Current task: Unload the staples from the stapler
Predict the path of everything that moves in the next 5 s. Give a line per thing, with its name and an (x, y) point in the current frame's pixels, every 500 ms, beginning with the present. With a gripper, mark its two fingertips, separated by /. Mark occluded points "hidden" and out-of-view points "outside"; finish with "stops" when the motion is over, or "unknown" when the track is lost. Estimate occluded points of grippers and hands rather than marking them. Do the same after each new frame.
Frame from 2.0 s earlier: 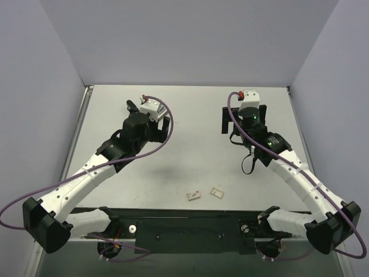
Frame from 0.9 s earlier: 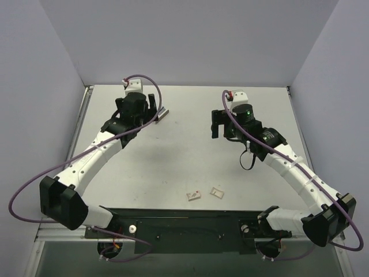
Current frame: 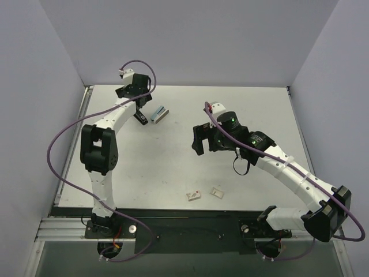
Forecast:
black stapler: (137, 113) (137, 113) (137, 113) (137, 113) (137, 113) (136, 113) (134, 115) (154, 117) (175, 148) (178, 167) (178, 171)
robot's left gripper: (127, 104)/(143, 97) (125, 102)/(138, 94) (126, 106)/(138, 99) (126, 107)/(135, 101) (127, 107)/(134, 103) (128, 106)/(133, 103) (127, 106)/(133, 103) (149, 106)/(155, 106) (177, 136)/(182, 140) (182, 157)/(186, 163) (184, 160)/(188, 166)
robot's right gripper: (193, 146)/(211, 139) (189, 152)/(206, 144) (188, 154)/(206, 145) (188, 156)/(205, 147) (187, 157)/(204, 148) (186, 158)/(203, 149) (192, 157)/(210, 148) (208, 158)/(228, 151) (218, 170)/(238, 164) (222, 176)/(241, 171) (222, 176)/(242, 172)

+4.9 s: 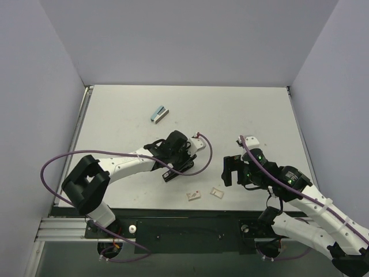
black stapler: (178, 171) (180, 175) (180, 175) (180, 175) (180, 175) (183, 174) (184, 181) (186, 191) stops
robot's left gripper: (184, 160)/(188, 166) (186, 163)/(190, 169) (188, 162)/(194, 171) (189, 161)/(194, 170) (188, 163)/(193, 170) (189, 164)/(193, 169) (194, 163)/(196, 170) (195, 177)/(195, 184) stops
robot's right gripper: (222, 176)/(242, 172) (221, 175)/(242, 170) (220, 175)/(240, 168) (218, 175)/(239, 168) (218, 175)/(238, 168) (218, 175)/(238, 168) (213, 171)/(230, 161) (203, 188)/(209, 172) (197, 191)/(200, 178) (196, 187)/(197, 182) (198, 186)/(199, 185)

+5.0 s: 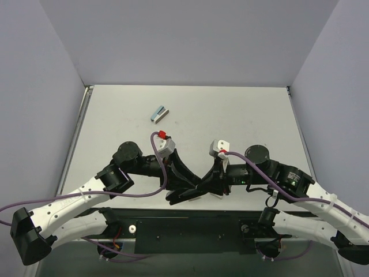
black stapler: (186, 192) (189, 191) (189, 186) (189, 179) (186, 171) (185, 166) (185, 162) (187, 155) (188, 146) (186, 141) (182, 136)
robot's left gripper: (196, 178)/(195, 185) (195, 173)/(194, 181) (195, 170)/(195, 177) (193, 162)/(194, 169) (188, 152)/(192, 158) (188, 149)/(192, 155) (189, 144)/(194, 149) (191, 134)/(196, 139) (192, 124)/(198, 128) (189, 104)/(195, 107) (190, 106)/(196, 109)
robot's right gripper: (199, 187)/(199, 185) (206, 194)/(206, 192) (208, 191)/(210, 185) (209, 180)/(215, 172) (204, 154)/(204, 154) (196, 147)/(196, 147) (195, 149)/(195, 149) (199, 146)/(199, 146) (194, 143)/(194, 143) (187, 146)/(187, 146) (182, 144)/(182, 144)

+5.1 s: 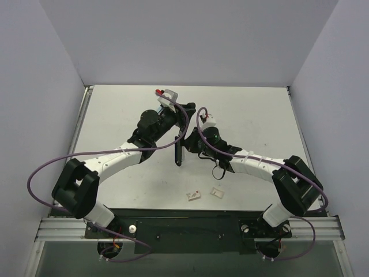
black stapler: (182, 135) (182, 133) (182, 131) (181, 131) (176, 135) (170, 139) (164, 141) (163, 144) (165, 149) (165, 155) (173, 168)
robot's left gripper: (189, 106)/(195, 109) (193, 104)/(198, 107) (194, 103)/(200, 106) (190, 98)/(196, 102) (182, 104)/(187, 108) (169, 109)/(175, 113) (153, 112)/(159, 113) (150, 117)/(156, 117) (154, 128)/(158, 129) (160, 137)/(164, 139) (174, 149)/(176, 155)
robot's right gripper: (182, 143)/(182, 143) (180, 141)/(180, 141) (178, 141)/(178, 141) (182, 135)/(182, 135) (192, 139)/(192, 139) (197, 157)/(197, 157) (179, 176)/(179, 176) (181, 166)/(181, 166) (188, 156)/(188, 156) (195, 156)/(195, 156) (201, 170)/(201, 170)

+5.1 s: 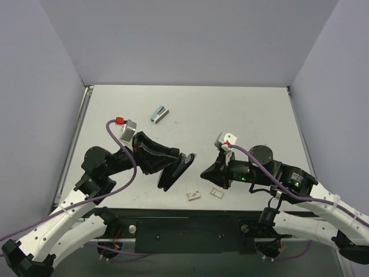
black stapler: (175, 170) (175, 181) (178, 180) (180, 180) (178, 168) (159, 145) (142, 132) (136, 129) stops
robot's left gripper: (176, 152)/(177, 158) (181, 163)/(180, 171) (183, 167)/(182, 175) (189, 169)/(187, 177) (186, 159)/(188, 167) (160, 125)/(167, 128) (133, 117)/(140, 117) (133, 120)/(139, 119) (134, 118)/(140, 117) (127, 122)/(142, 122) (126, 116)/(142, 117)
robot's right gripper: (201, 175)/(201, 175) (191, 180)/(191, 180) (186, 182)/(186, 182) (186, 183)/(186, 183) (201, 170)/(201, 170) (209, 165)/(209, 165) (206, 164)/(206, 164) (204, 166)/(204, 166) (204, 167)/(204, 167) (204, 169)/(207, 167) (205, 170)/(209, 168)

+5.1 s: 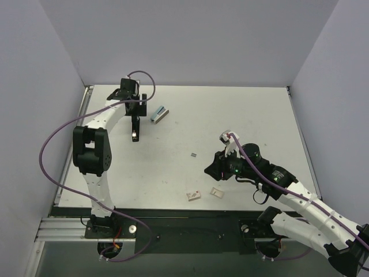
light blue and white stapler: (160, 114) (160, 114) (160, 114) (160, 115) (161, 115) (161, 116) (162, 117) (166, 119) (175, 125) (179, 131) (178, 134)
robot's left gripper: (127, 114)/(144, 115) (144, 96)/(160, 98) (150, 110)/(164, 112) (150, 107)/(162, 110) (152, 110)/(161, 112) (156, 111)/(160, 112) (158, 113)/(161, 114) (160, 116)/(163, 116) (168, 120)/(172, 121) (174, 130)/(178, 131) (172, 130)/(175, 131)
robot's right gripper: (205, 170)/(209, 168) (205, 170)/(209, 168) (205, 171)/(208, 168) (204, 172)/(208, 169) (203, 171)/(206, 169) (202, 171)/(206, 169) (203, 170)/(207, 168) (203, 168)/(206, 166) (201, 156)/(208, 154) (196, 145)/(207, 146) (192, 140)/(202, 142)

